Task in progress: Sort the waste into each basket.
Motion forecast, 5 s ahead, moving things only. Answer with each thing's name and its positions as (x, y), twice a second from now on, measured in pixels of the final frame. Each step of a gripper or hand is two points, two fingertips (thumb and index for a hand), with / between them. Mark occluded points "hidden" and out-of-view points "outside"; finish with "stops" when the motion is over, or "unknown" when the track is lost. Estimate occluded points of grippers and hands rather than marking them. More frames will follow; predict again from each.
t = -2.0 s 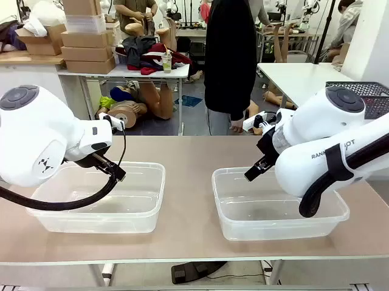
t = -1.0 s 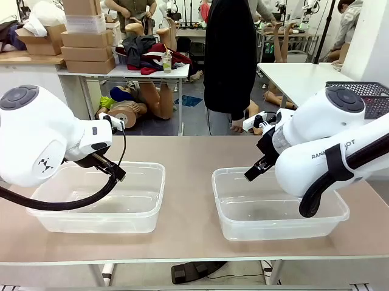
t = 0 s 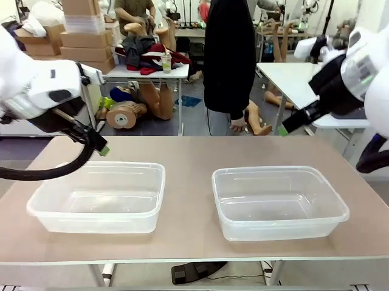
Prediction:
dark perforated basket: (363, 103) (361, 104) (358, 104) (348, 113) (328, 134) (316, 146) stops
red soda can: hidden hidden hidden (335, 113) (313, 125) (300, 133) (300, 136) hidden hidden (303, 135) (302, 136)
red soda can: hidden hidden hidden (360, 123) (340, 144) (328, 156) (328, 156) (328, 156) (328, 156) (328, 156) (328, 151)
hand on the left: (245, 129)/(241, 132) (220, 129)/(217, 133) (195, 130)/(193, 134) (186, 130)/(184, 135) (201, 130)/(199, 135) (210, 130)/(207, 135) outside outside outside (309, 129)/(306, 134) (313, 132)/(304, 138)
hand on the right: outside outside outside (321, 96)/(331, 97) (327, 104)/(338, 114) (323, 116)/(333, 129) (310, 129)/(316, 141) outside outside (318, 140)/(327, 150) (320, 144)/(333, 149)
robot's left gripper: (105, 153)/(80, 139) (82, 118)/(67, 117) outside/(13, 104) outside/(19, 105) outside/(15, 106) (11, 104)/(15, 124) (11, 166)/outside (12, 163)/outside (54, 169)/(28, 165) (61, 185)/(36, 181) (64, 191)/(43, 187)
robot's right gripper: (307, 120)/(281, 132) (333, 120)/(312, 111) (379, 124)/(380, 89) (376, 127)/(373, 94) (380, 128)/(376, 95) (343, 129)/(329, 102) (214, 198)/(179, 197) (207, 195)/(173, 195) (186, 191)/(152, 186) (180, 187)/(149, 187) (171, 192)/(141, 193)

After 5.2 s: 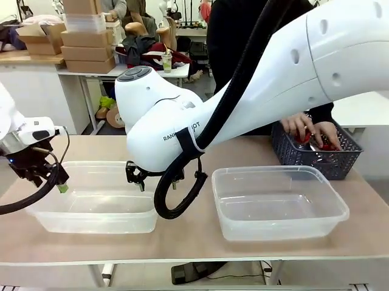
clear plastic bin: (100, 196) (100, 196) (99, 196) (98, 183) (99, 162) (114, 155) (174, 151) (210, 148) stops
red soda can: (302, 136) (303, 138) (303, 139) (300, 138) (294, 137) hidden hidden (302, 134) (303, 126) (302, 125) hidden
red soda can: (328, 149) hidden hidden (320, 126) hidden hidden hidden hidden hidden hidden hidden
hand on the left: (314, 133)/(303, 140) (315, 135)/(307, 138) (311, 131)/(309, 137) (303, 126)/(302, 135) (303, 132)/(298, 139) (314, 142)/(309, 149) (313, 129)/(307, 138) (309, 123)/(302, 134) (302, 126)/(297, 136) (305, 122)/(299, 130) (276, 104)/(273, 114)
hand on the right: (320, 146)/(335, 149) (317, 134)/(330, 144) (313, 127)/(325, 133) (307, 127)/(321, 134) (299, 126)/(313, 140) (294, 112)/(302, 126) (294, 111)/(301, 123) (295, 113)/(304, 122) (298, 120)/(311, 124) (301, 116)/(312, 120) (297, 117)/(304, 124)
robot's left gripper: (58, 192)/(51, 190) (52, 193)/(52, 193) (54, 192)/(52, 192) (52, 189)/(50, 189) (51, 141)/(49, 141) (54, 155)/(52, 155) (108, 150)/(106, 151) (163, 143)/(161, 143) (155, 138)/(153, 138) stops
robot's right gripper: (167, 191)/(148, 191) (169, 194)/(153, 194) (161, 196)/(159, 196) (163, 190)/(162, 190) (177, 140)/(175, 140) (175, 148)/(173, 148) (226, 139)/(224, 139) (273, 148)/(271, 148) (262, 148)/(261, 148) stops

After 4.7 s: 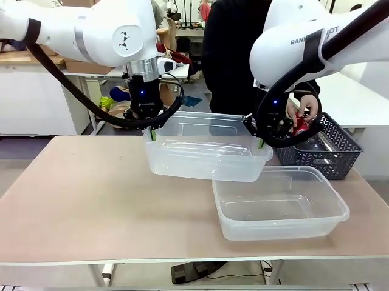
clear plastic bin: (208, 147) (208, 147) (208, 147) (208, 147) (208, 147) (208, 147) (208, 147) (208, 147) (208, 147) (208, 147) (204, 137)
red soda can: (298, 126) hidden (213, 108) (207, 133) (203, 154) (209, 159) (212, 162) (213, 163) (215, 167) (215, 168) (211, 158)
black soda can: hidden hidden hidden hidden (241, 77) (231, 119) (226, 144) (226, 144) (226, 145) (226, 145) (221, 136)
red soda can: (305, 122) hidden hidden hidden hidden hidden hidden (220, 95) (188, 135) (187, 143) (185, 135)
hand on the left: (300, 116)/(295, 126) (261, 96)/(258, 106) (218, 97)/(218, 107) (235, 84)/(236, 94) (249, 76)/(251, 85) (256, 86)/(256, 96) (248, 86)/(249, 97) (224, 84)/(225, 94) (208, 106)/(201, 113) (199, 110)/(189, 116) (186, 115)/(177, 122)
hand on the right: (300, 116)/(307, 119) (295, 117)/(302, 127) (292, 122)/(302, 132) (289, 114)/(296, 122) (288, 107)/(291, 115) (290, 107)/(295, 114) (290, 104)/(294, 111) (292, 101)/(292, 108) (303, 100)/(301, 106) (292, 102)/(294, 108) (254, 116)/(258, 124)

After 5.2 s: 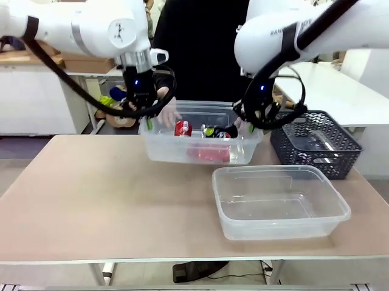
clear plastic bin: (201, 133) (195, 129) (194, 128) (194, 130) (201, 124) (201, 126) (200, 127) (199, 128) (201, 128) (207, 127) (162, 121)
red soda can: (209, 153) (204, 145) (203, 144) (203, 145) (210, 137) (209, 142) (208, 143) (207, 145) (208, 144) (214, 142) (168, 126)
black soda can: (219, 132) (213, 127) (212, 126) (212, 127) (218, 120) (218, 124) (217, 125) (216, 126) (217, 126) (222, 125) hidden
red soda can: (183, 130) (176, 127) (170, 128) (169, 129) (175, 124) (176, 124) (174, 125) (174, 126) (175, 126) (181, 126) hidden
hand on the left: (181, 118)/(173, 126) (168, 111)/(168, 125) (167, 109)/(166, 125) (168, 110)/(165, 126) (170, 98)/(171, 117) (167, 99)/(172, 118) (166, 100)/(171, 118) (165, 100)/(171, 119) (167, 101)/(172, 120) (173, 104)/(177, 120) outside
hand on the right: (238, 122)/(241, 132) (234, 114)/(232, 126) (235, 112)/(231, 125) (236, 113)/(232, 126) (246, 100)/(239, 117) (243, 98)/(240, 119) (242, 98)/(238, 121) (242, 99)/(237, 122) (242, 99)/(238, 122) (243, 99)/(241, 120) outside
robot's left gripper: (151, 129)/(149, 129) (147, 126)/(146, 126) (148, 129)/(146, 130) (148, 129)/(146, 129) (160, 125)/(138, 128) (160, 104)/(138, 110) (160, 112)/(134, 119) (161, 109)/(135, 117) (162, 109)/(136, 117) (186, 120)/(155, 130) (225, 181)/(192, 185)
robot's right gripper: (253, 132)/(251, 132) (241, 124)/(240, 124) (243, 124)/(242, 125) (243, 124)/(242, 124) (265, 116)/(243, 114) (261, 110)/(239, 103) (262, 114)/(236, 106) (262, 115)/(235, 106) (263, 114)/(236, 106) (344, 122)/(311, 119) (384, 151)/(349, 160)

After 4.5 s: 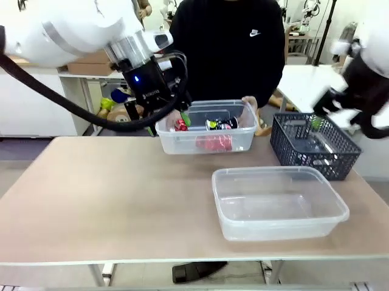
clear plastic bin: (207, 127) (162, 121) (122, 119) (98, 133) (75, 146) stops
clear plastic bin: (278, 202) (278, 202) (278, 202) (278, 202) (278, 202) (276, 202) (276, 200) (275, 191) (255, 162) (205, 149) (191, 148)
red soda can: (214, 142) (168, 126) (125, 117) (96, 134) (67, 150) stops
black soda can: (222, 125) hidden hidden hidden (75, 165) stops
red soda can: (181, 126) hidden hidden hidden (94, 140) stops
small clear plastic container: (314, 144) (314, 144) (314, 144) (314, 144) (314, 144) (314, 144) (313, 143) (311, 142) hidden (305, 135) (302, 138)
plastic bottle with blue cap: (289, 131) (289, 131) (289, 131) (289, 131) (289, 131) (289, 131) hidden (296, 129) (295, 137) hidden hidden
large clear plastic bottle: (323, 144) (323, 144) (323, 144) (323, 144) (323, 144) (323, 144) (322, 144) (321, 144) hidden (315, 135) (317, 142)
hand on the left: (173, 104)/(177, 120) outside outside outside outside (260, 116)/(255, 127) (306, 139)/(301, 148) (300, 128)/(288, 131) (298, 124)/(289, 130) outside (311, 118)/(309, 129)
hand on the right: (243, 99)/(241, 120) outside outside outside (258, 92)/(257, 95) (303, 123)/(323, 126) (305, 124)/(321, 130) (310, 124)/(321, 127) (303, 120)/(316, 129) (308, 114)/(323, 121) (309, 126)/(322, 137)
robot's left gripper: (186, 120)/(155, 130) (225, 181)/(192, 185) (232, 184)/(199, 188) (235, 206)/(203, 206) (229, 203)/(210, 203) (226, 206)/(212, 206) (217, 206)/(215, 206) (213, 198)/(211, 198) (186, 162)/(183, 162) (140, 145)/(138, 145) (136, 144)/(135, 144)
robot's right gripper: (344, 122)/(311, 119) (384, 151)/(349, 160) (369, 168)/(337, 176) (353, 204)/(325, 212) (332, 206)/(324, 207) (329, 204)/(327, 204) (329, 203)/(327, 204) (335, 196)/(334, 196) (317, 162)/(315, 162) (261, 155)/(259, 155) (248, 156)/(246, 156)

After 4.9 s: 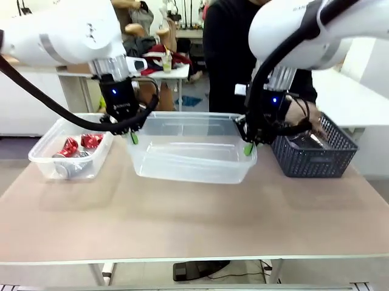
small clear plastic container: (302, 138) (302, 138) (302, 137) (271, 121) (218, 93) (189, 119) (169, 150) (162, 150) stops
plastic bottle with blue cap: hidden hidden hidden hidden hidden hidden (280, 95) (201, 109) (198, 148) (200, 151) (201, 154)
large clear plastic bottle: (317, 142) (318, 142) (319, 143) (317, 144) (312, 145) (315, 144) (320, 143) (320, 136) (305, 106) (263, 118) (221, 130)
hand on the left: (311, 117)/(309, 128) (310, 121)/(307, 132) (309, 125)/(304, 137) (276, 112)/(266, 127) (223, 89)/(205, 108) (232, 80)/(221, 97) (241, 78)/(237, 92) (201, 90)/(191, 105) (205, 104)/(197, 118) (203, 106)/(194, 117) (202, 107)/(190, 116)
hand on the right: (309, 126)/(322, 137) (310, 127)/(323, 138) (310, 128)/(324, 139) (304, 130)/(315, 141) (293, 133)/(300, 145) (293, 112)/(294, 126) (299, 97)/(298, 114) (310, 124)/(327, 136) (304, 103)/(319, 112) (299, 99)/(308, 109) (295, 95)/(297, 106)
robot's left gripper: (136, 144)/(134, 144) (138, 151)/(136, 151) (141, 154)/(139, 154) stops

